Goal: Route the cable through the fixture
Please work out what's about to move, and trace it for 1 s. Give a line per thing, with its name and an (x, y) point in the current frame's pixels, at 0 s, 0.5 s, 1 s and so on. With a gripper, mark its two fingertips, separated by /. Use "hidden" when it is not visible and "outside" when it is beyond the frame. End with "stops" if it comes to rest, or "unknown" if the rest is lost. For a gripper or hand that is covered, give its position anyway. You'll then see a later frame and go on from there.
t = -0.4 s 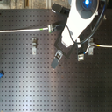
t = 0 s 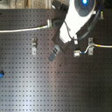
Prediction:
white cable with colored markers: (66, 26) (63, 21) (62, 21)
robot's right gripper: (74, 30)/(75, 29) (69, 28)/(69, 28) (68, 29)/(69, 28)

